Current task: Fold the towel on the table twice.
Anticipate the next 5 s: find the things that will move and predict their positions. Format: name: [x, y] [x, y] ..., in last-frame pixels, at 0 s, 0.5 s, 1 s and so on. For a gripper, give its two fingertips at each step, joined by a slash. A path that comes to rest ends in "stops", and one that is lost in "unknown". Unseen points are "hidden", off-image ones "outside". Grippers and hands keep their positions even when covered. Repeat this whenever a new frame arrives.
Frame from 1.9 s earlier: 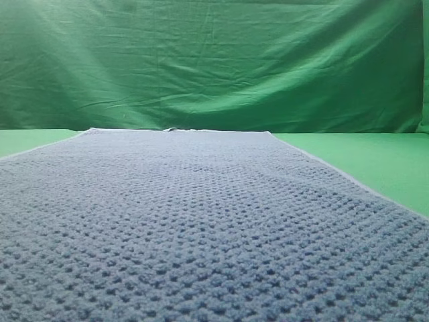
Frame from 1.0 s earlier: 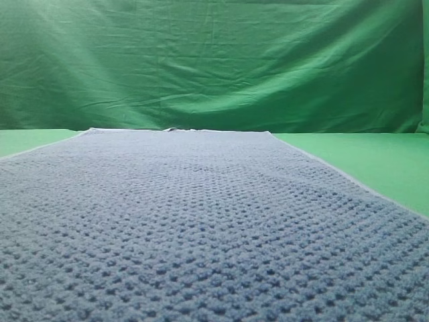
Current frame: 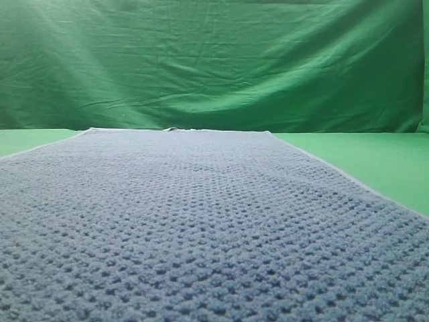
blue knitted towel: [202, 221] [202, 221] [202, 221] [202, 221] [202, 221] [202, 221] [202, 221] [202, 221] [202, 221] [202, 221] [194, 180]
left gripper: outside outside outside outside outside outside [38, 129]/[0, 131] [41, 141]/[0, 143] [44, 156]/[0, 157] [32, 159]/[9, 159] outside
right gripper: outside outside outside outside outside [351, 66]/[363, 70] [296, 108]/[343, 113] [265, 144]/[329, 147] [264, 156]/[325, 157] [280, 158]/[307, 158] outside

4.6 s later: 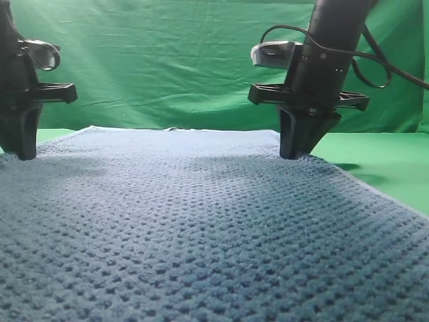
blue knitted towel: [202, 221] [191, 164] [180, 106] [172, 74] [170, 73] [171, 73] [186, 78] [201, 83] [209, 103] [215, 128] [215, 151]
left gripper: [27, 159]/[13, 158] outside outside outside outside outside outside outside outside [8, 72]/[0, 76] [34, 113]/[23, 116]
right gripper: [287, 158]/[300, 157] outside outside outside outside outside outside outside outside [368, 50]/[378, 53] [334, 94]/[345, 95]

